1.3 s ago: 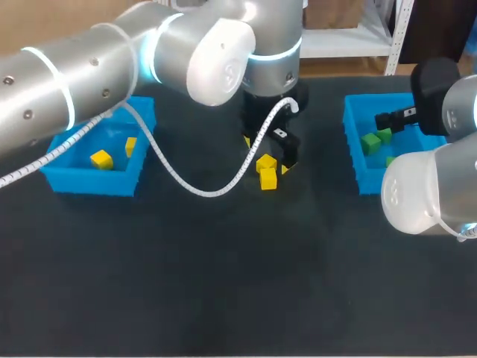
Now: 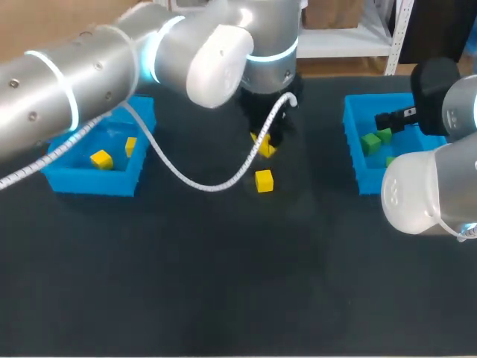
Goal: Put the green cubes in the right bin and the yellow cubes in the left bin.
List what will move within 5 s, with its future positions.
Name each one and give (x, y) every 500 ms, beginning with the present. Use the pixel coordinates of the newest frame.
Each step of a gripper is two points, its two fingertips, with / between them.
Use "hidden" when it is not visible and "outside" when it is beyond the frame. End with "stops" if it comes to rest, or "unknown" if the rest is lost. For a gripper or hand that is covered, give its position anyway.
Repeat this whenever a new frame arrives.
yellow cube: (265, 146) (177, 106) (117, 129) (113, 169) (115, 175) stops
robot's left gripper: (258, 141)/(269, 148) (174, 88)/(187, 93) (98, 127)/(114, 129) (123, 111)/(166, 114) (211, 118)/(249, 132) (242, 141)/(272, 163) (255, 165)/(282, 187) (253, 176)/(279, 202) (255, 176)/(276, 195) (251, 178)/(276, 202) (251, 177)/(279, 201)

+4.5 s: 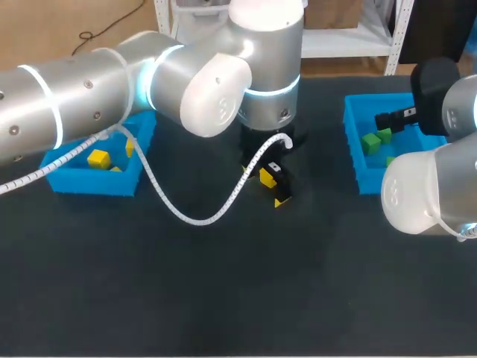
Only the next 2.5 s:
yellow cube: (269, 177) (270, 176) (271, 176) (264, 157) (200, 110) (128, 120)
robot's left gripper: (251, 178)/(276, 202) (251, 177)/(279, 201) (256, 167)/(283, 186) (261, 166)/(272, 173) (200, 108)/(213, 112) (113, 123)/(128, 124)

